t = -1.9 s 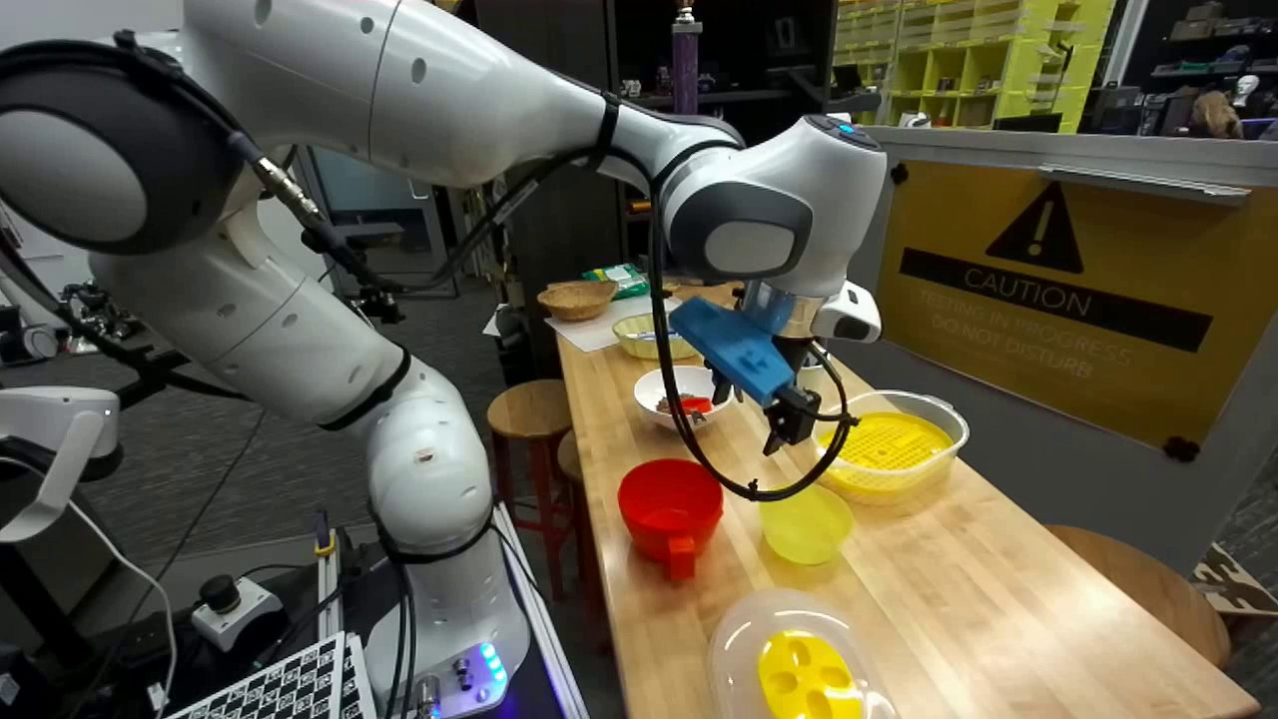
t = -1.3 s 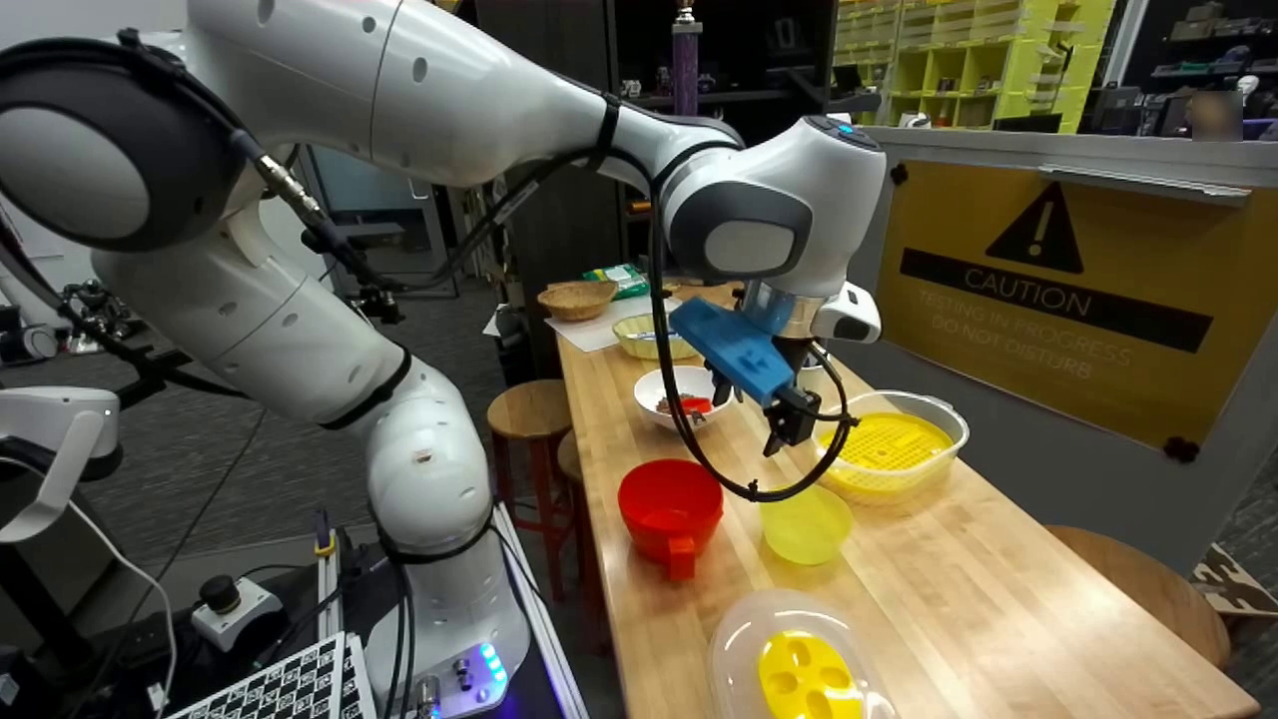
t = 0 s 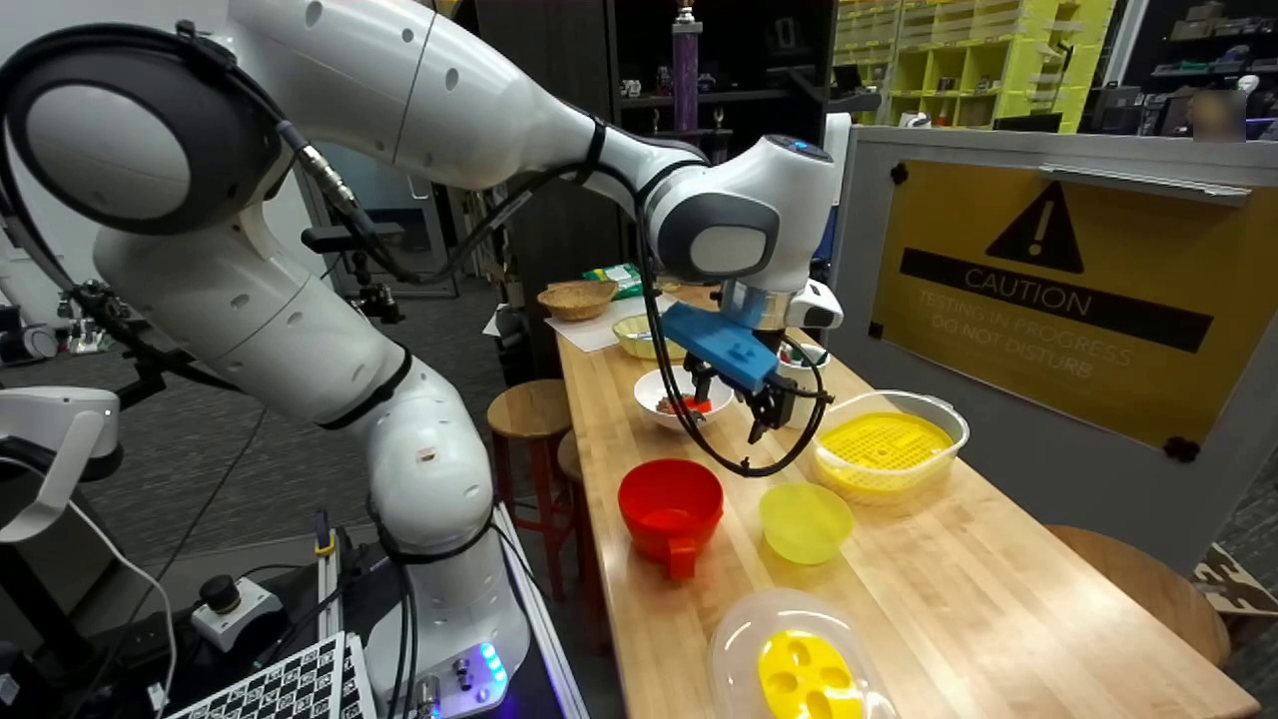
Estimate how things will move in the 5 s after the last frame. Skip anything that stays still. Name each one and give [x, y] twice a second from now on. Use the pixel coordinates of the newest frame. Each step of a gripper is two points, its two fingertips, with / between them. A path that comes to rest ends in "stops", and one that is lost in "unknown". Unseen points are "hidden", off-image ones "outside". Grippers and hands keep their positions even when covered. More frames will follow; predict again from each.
gripper: [753, 439]/[702, 404] [741, 426]/[690, 398] [733, 417]/[681, 392] [724, 411]/[669, 391] [715, 405]/[661, 389] [726, 397]/[672, 383] [736, 402]/[682, 387] [732, 416]/[679, 400] [726, 426]/[674, 408] [720, 435]/[669, 416] [718, 433]/[666, 415]

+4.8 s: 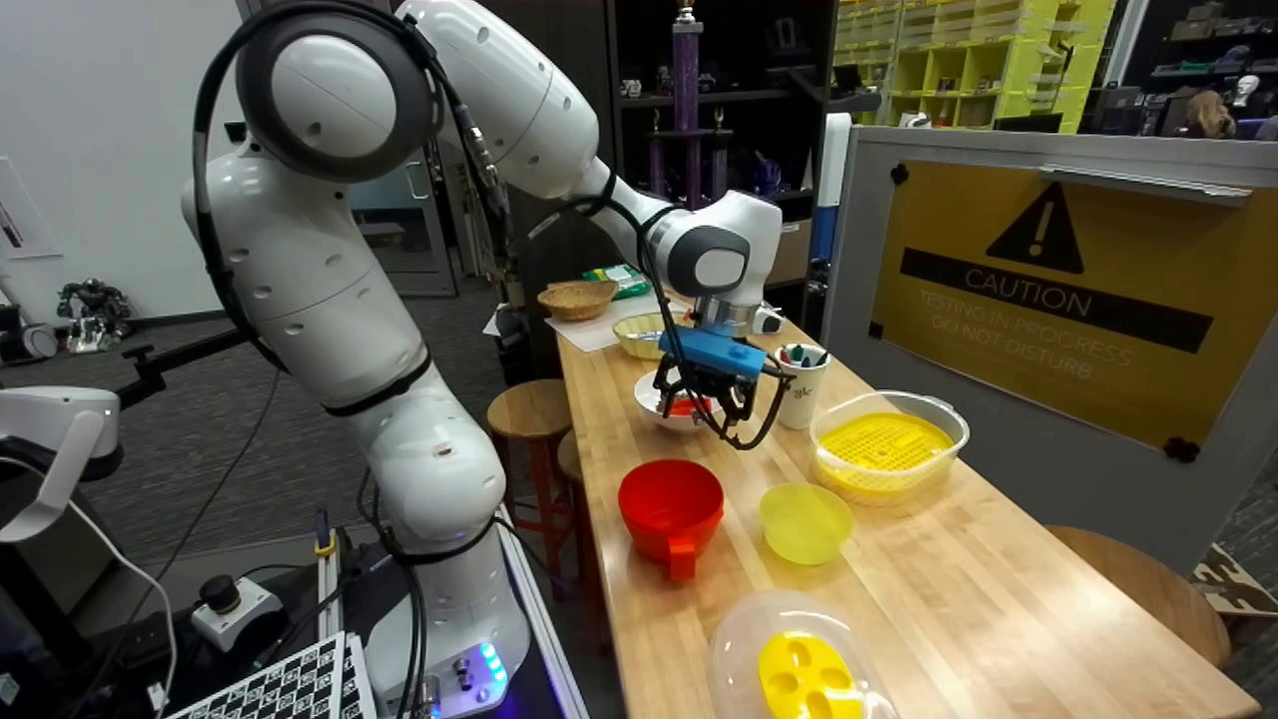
small red measuring scoop: [691, 407] [691, 407] [691, 407] [691, 407] [691, 407] [691, 407] [691, 407] [699, 405] [710, 401] [715, 399] [726, 396]
gripper: [721, 435]/[669, 417] [713, 430]/[661, 413] [711, 429]/[660, 413] [712, 430]/[661, 414] [712, 433]/[661, 417] [716, 430]/[665, 415] [717, 430]/[666, 415] [705, 434]/[677, 425] [694, 430]/[691, 429] [696, 429]/[693, 428] [704, 424]/[701, 423]

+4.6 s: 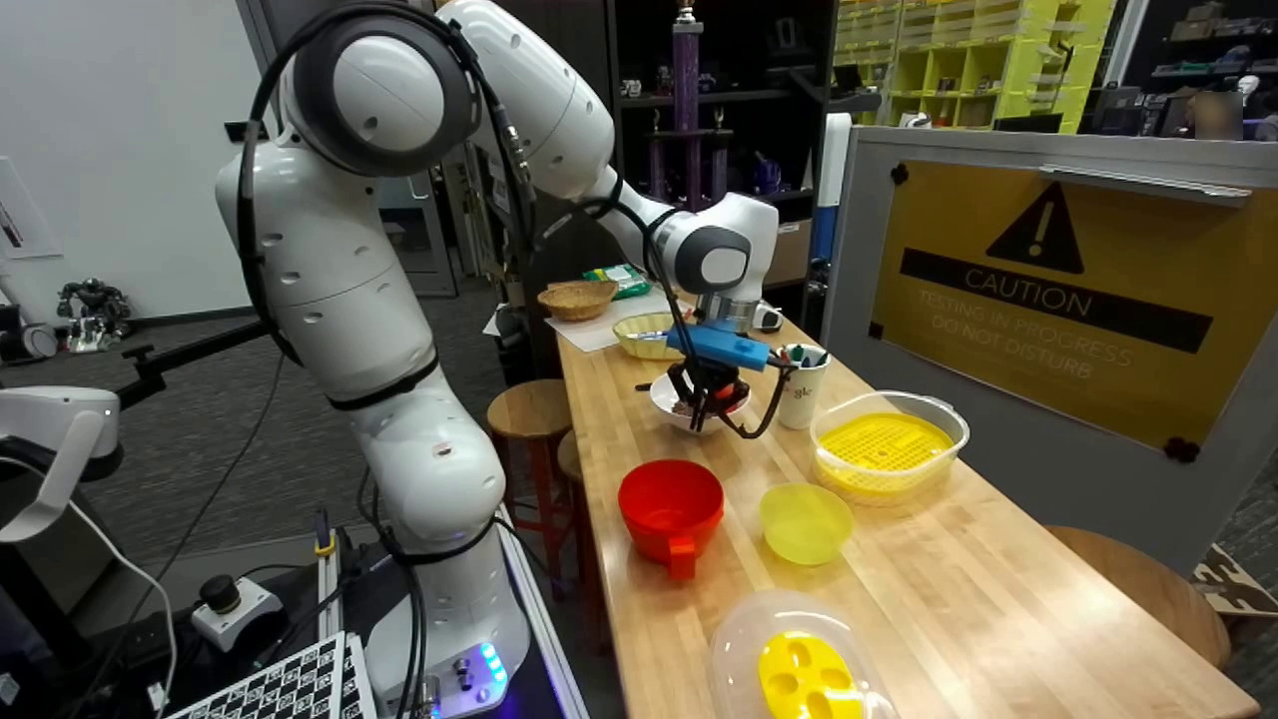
small red measuring scoop: [717, 399] [728, 396] [732, 398] [734, 402] [729, 405] [710, 405] [696, 405] [689, 401] [687, 392] [691, 385] [702, 379]
gripper: [698, 428]/[695, 427] [706, 423]/[704, 423] [712, 429]/[709, 428] [714, 432]/[711, 432] [707, 437]/[705, 436] [690, 443]/[687, 442] [672, 442]/[670, 441] [662, 428]/[660, 428] [658, 418]/[655, 417] [663, 407]/[661, 406] [675, 402]/[672, 401]

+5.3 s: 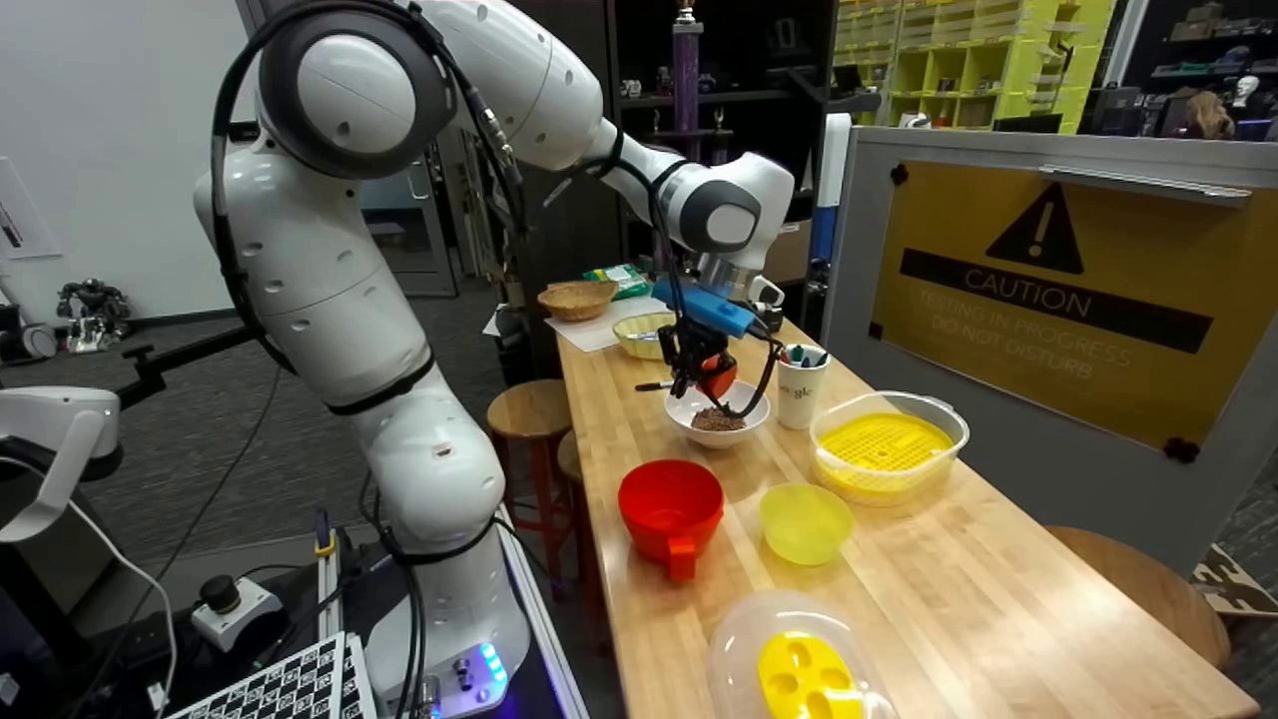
small red measuring scoop: [711, 375] [696, 360] [697, 358] [712, 363] [733, 372] [752, 381] [764, 378] [776, 374] [799, 375] [825, 387] [838, 393]
gripper: [678, 395]/[676, 393] [656, 375]/[654, 374] [648, 364]/[647, 362] [669, 367]/[668, 364] [686, 369]/[685, 367] [703, 380]/[702, 377] [720, 387]/[719, 384] [732, 374]/[732, 371] [748, 370]/[747, 367] [773, 377]/[773, 374] [794, 379]/[794, 375]

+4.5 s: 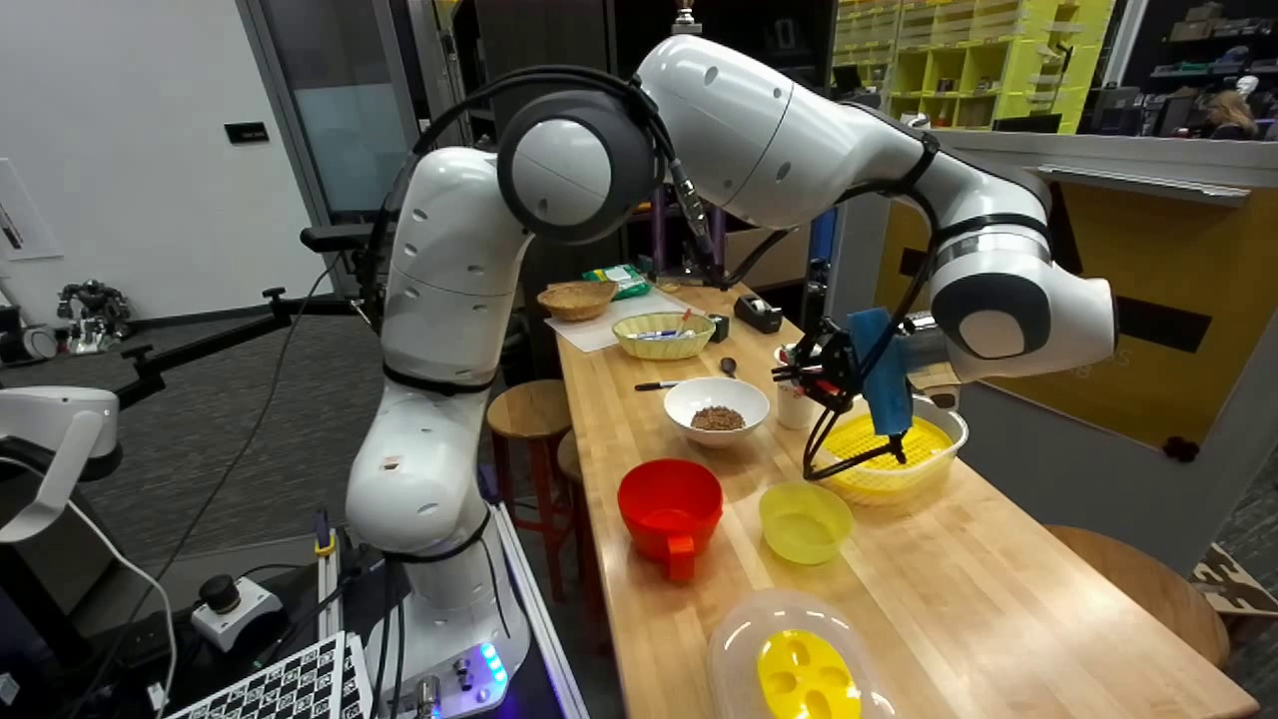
small red measuring scoop: [827, 387] [838, 394] [850, 400] [860, 406] [858, 417] [855, 428] [846, 445] [832, 459] [817, 466] [803, 482] [803, 495]
gripper: [775, 376]/[775, 373] [795, 379]/[795, 376] [807, 393]/[806, 390] [810, 393]/[809, 390] [822, 410]/[822, 406] [807, 413]/[807, 410] [791, 424]/[790, 421] [774, 441]/[774, 438] [761, 445]/[760, 441] [737, 463]/[736, 459] [730, 477]/[730, 473]

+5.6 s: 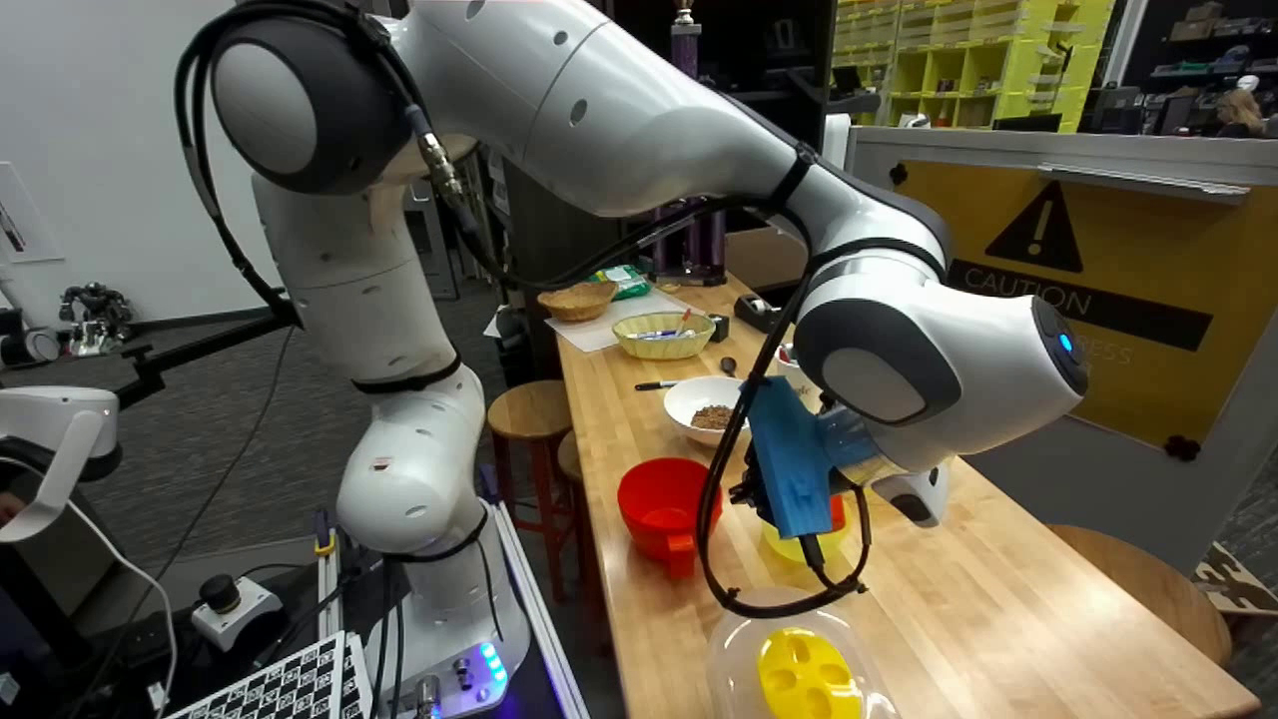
small red measuring scoop: [811, 509] [801, 502] [794, 482] [794, 486] [795, 490] [794, 485] [793, 481] [793, 480] [795, 486] [800, 479] [804, 472]
gripper: [736, 500]/[735, 497] [725, 500]/[724, 496] [721, 486]/[719, 482] [715, 480]/[714, 477] [723, 503]/[721, 500] [722, 505]/[721, 502] [723, 492]/[721, 490] [725, 500]/[722, 498] [726, 507]/[724, 505] [736, 503]/[734, 502] [748, 498]/[746, 497]

